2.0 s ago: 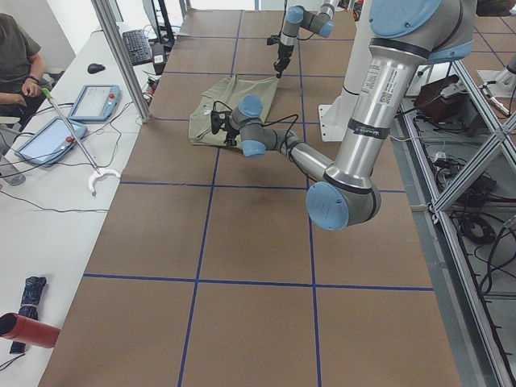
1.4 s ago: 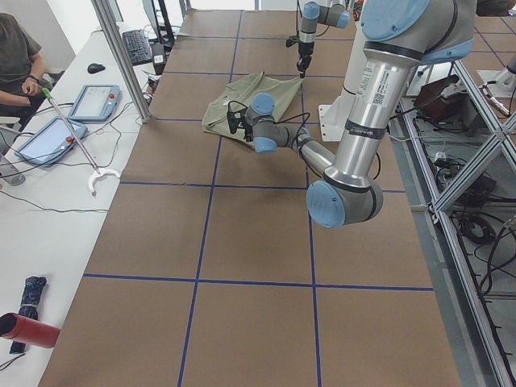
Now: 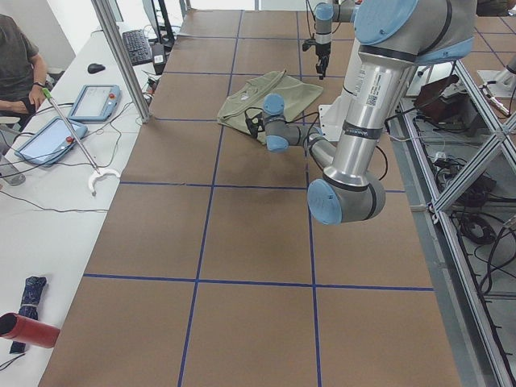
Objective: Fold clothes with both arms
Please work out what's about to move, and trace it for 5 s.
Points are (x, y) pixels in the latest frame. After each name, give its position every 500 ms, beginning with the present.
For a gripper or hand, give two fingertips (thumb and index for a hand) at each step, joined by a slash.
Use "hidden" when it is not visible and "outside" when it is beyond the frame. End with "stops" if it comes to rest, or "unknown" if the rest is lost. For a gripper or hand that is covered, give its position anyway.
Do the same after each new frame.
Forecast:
olive green shirt: (268, 105) (268, 105) (268, 105) (266, 107) (263, 110) (258, 112) (249, 115) (240, 119) (235, 120) stops
human hand on the left: (27, 106)/(30, 113) (32, 105)/(35, 110) (37, 104)/(40, 108) (39, 102)/(43, 106) (39, 101)/(44, 104) stops
human hand on the right: (31, 102)/(36, 109) (32, 103)/(37, 109) (32, 104)/(37, 109) (35, 102)/(40, 106) (40, 99)/(44, 103) (43, 97)/(47, 101) stops
robot's left gripper: (271, 139)/(266, 128) (272, 142)/(267, 132) (268, 145)/(264, 136) (262, 143)/(262, 142) (241, 145)/(240, 145) (202, 139)/(202, 138) (181, 139)/(180, 139) (176, 142)/(175, 139) (184, 141)/(183, 134) (205, 140)/(204, 131) (212, 142)/(211, 133)
robot's right gripper: (322, 80)/(323, 79) (311, 76)/(318, 71) (302, 73)/(310, 68) (302, 73)/(310, 68) (302, 73)/(310, 68) (301, 75)/(309, 71) (295, 77)/(304, 74) (288, 82)/(296, 79) (286, 92)/(292, 86) (286, 101)/(287, 91) (282, 108)/(279, 96)

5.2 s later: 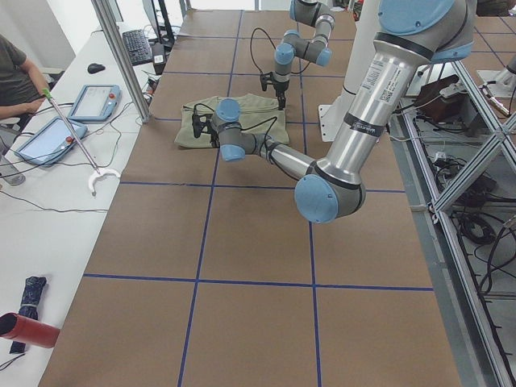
robot's left gripper: (212, 142)/(211, 133) (212, 143)/(211, 133) (212, 142)/(211, 132) (213, 139)/(212, 130) (215, 135)/(213, 126) (215, 135)/(214, 125) (215, 135)/(214, 125) (216, 134)/(215, 124) (219, 127)/(218, 118) stops
robot's right gripper: (281, 110)/(278, 98) (280, 110)/(277, 96) (281, 94)/(278, 81) (278, 92)/(274, 79) (265, 103)/(262, 90) (261, 109)/(258, 95) (256, 99)/(253, 86) (256, 92)/(252, 80) (258, 100)/(261, 88) (264, 106)/(273, 99) (270, 104)/(280, 98)

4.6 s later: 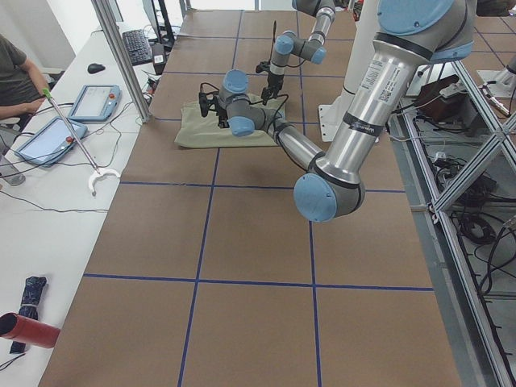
robot's left gripper: (220, 126)/(218, 116) (220, 125)/(219, 115) (220, 125)/(218, 115) (220, 125)/(218, 115) (222, 125)/(221, 114) (248, 125)/(245, 114) (278, 136)/(273, 126) (291, 143)/(287, 133) (292, 141)/(291, 139) (295, 135)/(294, 134) (304, 116)/(304, 116)
robot's right gripper: (265, 106)/(274, 99) (271, 104)/(281, 98) (274, 105)/(282, 101) (278, 104)/(278, 104) (278, 101)/(279, 101) (283, 98)/(283, 98) (283, 98)/(284, 97) (283, 97)/(284, 97) (283, 97)/(284, 96) (286, 96)/(286, 95) (292, 86)/(292, 85)

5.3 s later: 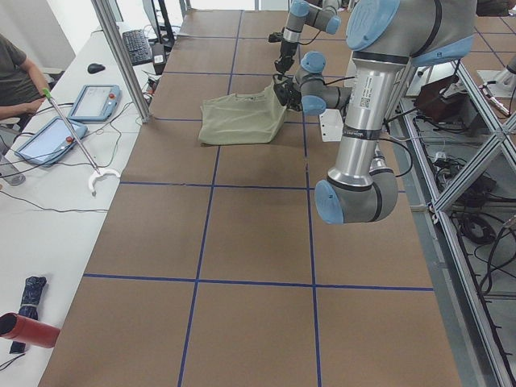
olive green shirt: (245, 117) (240, 118) (234, 118) (231, 119) stops
robot's left gripper: (286, 107)/(286, 107) (248, 109)/(248, 109) (228, 120)/(228, 120) (220, 125)/(220, 124) (207, 134)/(207, 133) (197, 142)/(196, 136) (198, 146)/(198, 139) (192, 162)/(195, 153) (178, 195)/(183, 186) (169, 219)/(177, 208) (173, 233)/(182, 216)
robot's right gripper: (279, 81)/(279, 81) (253, 81)/(253, 81) (239, 88)/(239, 88) (230, 95)/(230, 95) (218, 98)/(219, 98) (207, 92)/(213, 88) (207, 81)/(215, 74) (216, 52)/(219, 45) (224, 21)/(226, 15) (230, 7)/(231, 1) (232, 8)/(233, 2)

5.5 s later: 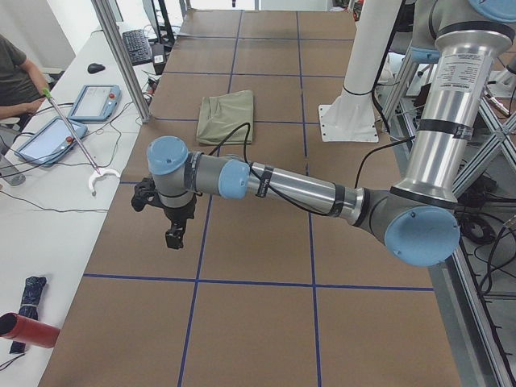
robot's left gripper: (182, 249)/(192, 222) (201, 276)/(209, 248) (204, 282)/(211, 254) (201, 274)/(209, 246) (199, 270)/(208, 243) (197, 267)/(207, 240) (199, 268)/(209, 240) (198, 267)/(208, 240) (202, 275)/(211, 247) (206, 280)/(214, 252) (205, 279)/(214, 251)
robot's right gripper: (235, 10)/(236, 4) (238, 13)/(238, 7) (240, 16)/(241, 10) (240, 18)/(241, 11) stops

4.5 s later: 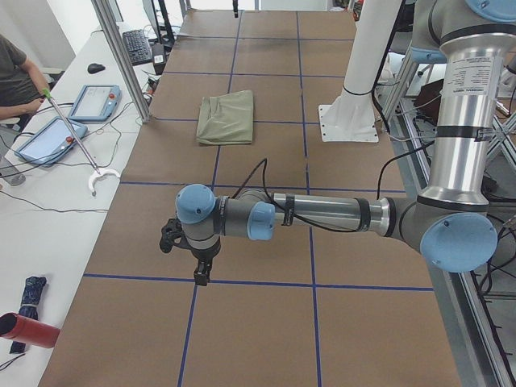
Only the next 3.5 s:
robot's left gripper: (206, 280)/(214, 252) (205, 279)/(214, 251) (203, 275)/(212, 247) (201, 270)/(210, 243) stops

